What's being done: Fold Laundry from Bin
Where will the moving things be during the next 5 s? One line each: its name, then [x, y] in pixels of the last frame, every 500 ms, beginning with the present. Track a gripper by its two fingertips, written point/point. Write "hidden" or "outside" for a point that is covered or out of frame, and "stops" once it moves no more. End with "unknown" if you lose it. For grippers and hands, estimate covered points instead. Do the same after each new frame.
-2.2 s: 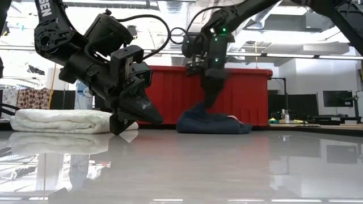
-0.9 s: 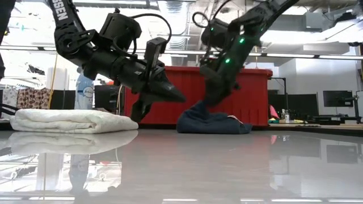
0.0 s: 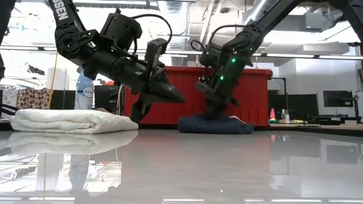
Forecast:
navy blue towel: [215, 125] [208, 126] [213, 127] [213, 127] [213, 127] [213, 127] [213, 128] [212, 128] [212, 128] [213, 129] [217, 129]
robot's left gripper: [185, 98]/[185, 98] [184, 94]/[184, 94] [178, 84]/[178, 84] [188, 57]/[188, 57] [186, 76]/[186, 74] [186, 99]/[186, 99] [196, 112]/[194, 112] [194, 123]/[192, 123] [193, 123]/[191, 123] [194, 123]/[191, 123] [191, 119]/[189, 119]
robot's right gripper: [204, 119]/[207, 120] [200, 137]/[201, 137] [190, 107]/[192, 109] [245, 72]/[247, 74] [235, 82]/[235, 86] [227, 100]/[227, 101] [224, 100]/[223, 101] [217, 99]/[215, 99] [215, 101]/[209, 102] [216, 115]/[210, 116] [221, 119]/[221, 119]

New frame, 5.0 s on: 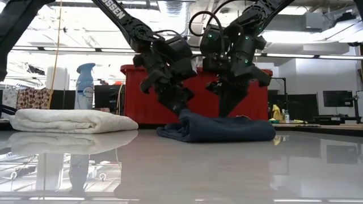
navy blue towel: [217, 129] [217, 129] [219, 129] [221, 129] [222, 129] [223, 129] [224, 129] [220, 125] [213, 118] stops
robot's left gripper: [191, 119]/[189, 119] [198, 109]/[196, 109] [202, 113]/[197, 113] [202, 119]/[196, 119] [203, 124]/[197, 125] [204, 122]/[198, 122] [204, 121]/[203, 121] [192, 114]/[192, 114] [188, 95]/[188, 95] [183, 96]/[183, 96] [181, 96]/[181, 96]
robot's right gripper: [221, 119]/[221, 119] [222, 117]/[220, 117] [225, 119]/[223, 119] [224, 118]/[222, 118] [224, 118]/[221, 118] [223, 118]/[221, 118] [223, 118]/[221, 118] [221, 117]/[220, 117] [212, 109]/[211, 109] [210, 108]/[209, 108] [211, 96]/[209, 97]

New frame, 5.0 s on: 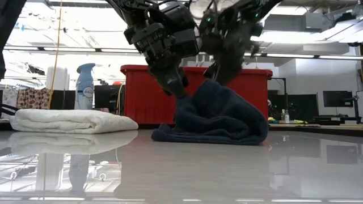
navy blue towel: [216, 118] [218, 118] [216, 118] [215, 119] [209, 118] [194, 118] [184, 119] [174, 112] [173, 116] [175, 119] [168, 118]
robot's left gripper: [181, 96]/[181, 96] [182, 96]/[182, 96] [176, 98]/[176, 98] [175, 99]/[175, 99] [174, 97]/[174, 97] [169, 93]/[169, 92] [160, 90]/[160, 90] [161, 70]/[160, 70] [152, 80]/[140, 62] [155, 39]/[144, 17] [147, 44]/[142, 30]
robot's right gripper: [211, 96]/[209, 97] [234, 58]/[233, 60] [216, 75]/[220, 83] [208, 92]/[215, 99] [201, 94]/[201, 94] [188, 86]/[189, 86] [175, 93]/[176, 94] [172, 90]/[173, 91] [172, 90]/[173, 91] [174, 94]/[175, 95] [153, 68]/[154, 69]

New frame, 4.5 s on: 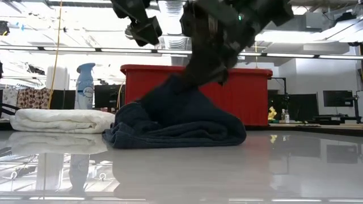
navy blue towel: [175, 119] [168, 118] [162, 116] [158, 116] [160, 117] [164, 120] [168, 125] [170, 126] [171, 125] [174, 125] [178, 124]
robot's left gripper: [155, 39]/[144, 17] [147, 44]/[142, 30] [111, 95]/[107, 87] [93, 118]/[92, 109] [107, 137]/[108, 130] [117, 130]/[119, 122] [119, 129]/[121, 120] [108, 117]/[107, 104] [141, 82]/[143, 71] [134, 129]/[136, 124] [131, 134]/[132, 130]
robot's right gripper: [174, 94]/[175, 95] [153, 68]/[154, 69] [144, 84]/[145, 85] [140, 80]/[141, 82] [140, 80]/[141, 82] [140, 83]/[141, 85] [138, 107]/[139, 108] [139, 111]/[144, 118] [140, 111]/[146, 122] [142, 110]/[149, 122] [206, 85]/[213, 100]

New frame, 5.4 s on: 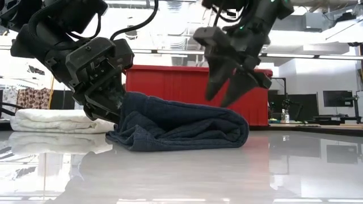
navy blue towel: [178, 124] [178, 124] [179, 124] [183, 123] [169, 120] [157, 88] [140, 67] [124, 56] [107, 56] [89, 64] [77, 77]
robot's left gripper: [133, 132]/[135, 128] [133, 132]/[135, 128] [134, 132]/[136, 128] [140, 128]/[143, 123] [130, 103]/[131, 94] [108, 60]/[109, 46] [103, 19]/[101, 1] outside outside outside outside
robot's right gripper: [205, 98]/[219, 108] [194, 124]/[217, 135] [184, 146]/[205, 157] [199, 145]/[201, 146] [179, 113]/[180, 114] [158, 64]/[160, 65] [141, 41]/[142, 43] [135, 28]/[136, 29] [110, 17]/[111, 18] [88, 38]/[89, 40] [92, 52]/[92, 53]

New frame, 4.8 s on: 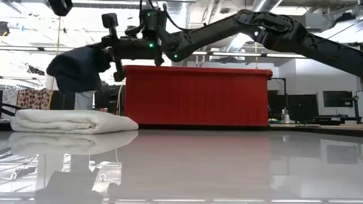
navy blue towel: [78, 69] [76, 87] [69, 97] [75, 102] [88, 104] [92, 104] stops
robot's left gripper: outside outside outside [94, 8]/outside [90, 48]/[95, 38] [79, 92]/[86, 88] [65, 115]/[74, 112] [79, 92]/[86, 85] [87, 61]/[94, 55] [74, 102]/[82, 99] [80, 90]/[88, 86]
robot's right gripper: [89, 45]/[89, 46] [93, 60]/[93, 62] [88, 56]/[88, 57] [81, 93]/[82, 94] [105, 105]/[109, 109] [105, 110]/[110, 114] [118, 101]/[123, 104] [129, 90]/[134, 93] [123, 82]/[126, 85] [125, 84]/[128, 86] [121, 77]/[125, 79]

